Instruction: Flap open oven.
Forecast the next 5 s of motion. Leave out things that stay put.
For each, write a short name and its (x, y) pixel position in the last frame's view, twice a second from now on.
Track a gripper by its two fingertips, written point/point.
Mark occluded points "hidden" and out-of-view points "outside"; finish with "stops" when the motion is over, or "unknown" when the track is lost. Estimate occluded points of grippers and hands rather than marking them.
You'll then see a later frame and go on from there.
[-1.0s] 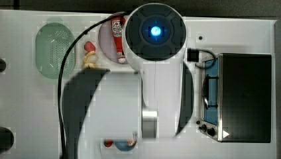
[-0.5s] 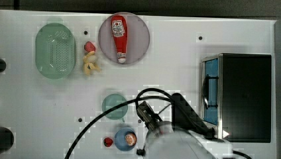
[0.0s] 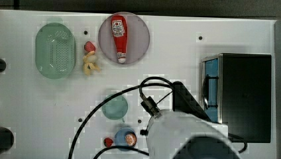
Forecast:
blue oven door with black handle: (211, 91) (211, 91) (211, 91) (211, 91) (211, 91) (211, 91) (211, 91) (210, 91) (204, 91) (195, 91) (188, 90)
gripper: (165, 125)/(155, 112) (167, 124)/(160, 116) (191, 112)/(183, 107) (212, 105)/(204, 102) (226, 101)/(218, 99) (218, 98)/(211, 97) (218, 97)/(211, 96) (217, 95)/(209, 95) (204, 93)/(197, 93) (184, 93)/(178, 93) (174, 93)/(169, 94)

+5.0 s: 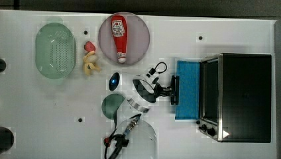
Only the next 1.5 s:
gripper: (174, 94)/(169, 94) (171, 94)/(167, 95) (167, 93)/(162, 91) (155, 81)/(149, 76)

